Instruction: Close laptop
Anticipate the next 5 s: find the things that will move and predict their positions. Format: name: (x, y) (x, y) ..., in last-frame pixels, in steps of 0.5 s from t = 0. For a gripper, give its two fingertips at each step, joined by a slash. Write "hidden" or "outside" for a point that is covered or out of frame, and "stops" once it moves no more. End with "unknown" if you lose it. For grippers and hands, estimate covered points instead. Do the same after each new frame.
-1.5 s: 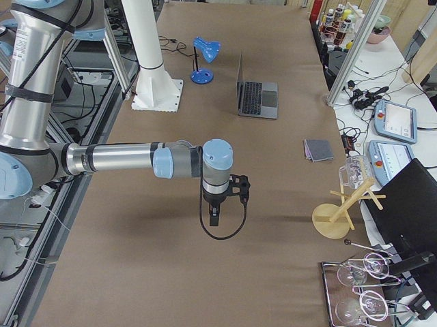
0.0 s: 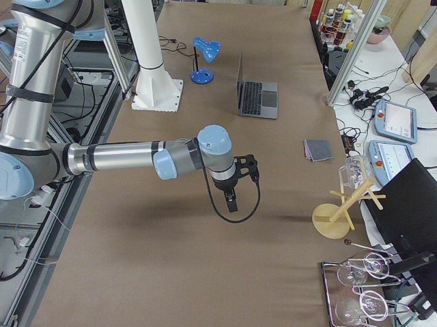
robot's left gripper: outside outside outside (261, 10)/(253, 14) (248, 31)/(247, 32) (234, 46)/(234, 46) (225, 55)/(225, 55) (227, 59)/(227, 59) (229, 62)/(229, 62) (232, 61)/(232, 61) (241, 56)/(241, 56)
robot's right gripper: (229, 187)/(235, 208) (236, 179)/(243, 200) (234, 167)/(239, 187) (233, 146)/(235, 162) (223, 134)/(223, 134) (215, 115)/(215, 115) (214, 99)/(214, 99) (218, 91)/(218, 91) (222, 89)/(222, 89) (228, 87)/(228, 87) (231, 87)/(231, 87)

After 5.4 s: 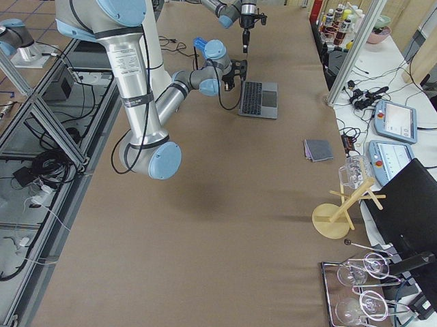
grey laptop: (253, 92) (254, 92) (256, 93) (257, 93) (258, 95) (258, 97) stops
robot's left gripper: (245, 54)/(245, 54) (250, 57)/(250, 57) (253, 59)/(253, 59) (259, 63)/(259, 63) (265, 68)/(265, 68) (271, 74)/(271, 74) (272, 77)/(272, 77) (267, 64)/(267, 64) (264, 40)/(263, 44) (262, 11)/(257, 18) outside/(245, 0)
robot's right gripper: (233, 86)/(233, 86) (244, 88)/(244, 88) (254, 90)/(254, 90) (259, 92)/(259, 92) (263, 97)/(263, 97) (267, 105)/(267, 105) (269, 110)/(269, 110) (274, 112)/(274, 112) (280, 127)/(280, 136) (264, 163)/(268, 179) (235, 204)/(237, 226)

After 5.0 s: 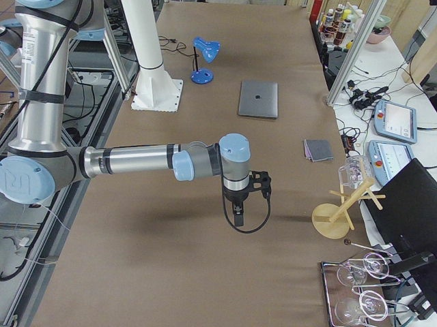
robot's left gripper: outside/(245, 0) outside outside stops
robot's right gripper: (236, 204)/(238, 225) (220, 216)/(221, 239) (223, 209)/(225, 232) (218, 202)/(219, 225) (215, 197)/(215, 219) (214, 195)/(214, 217) (216, 194)/(216, 216) (217, 190)/(217, 212) (217, 190)/(218, 212) (221, 187)/(222, 209) (222, 186)/(224, 208)

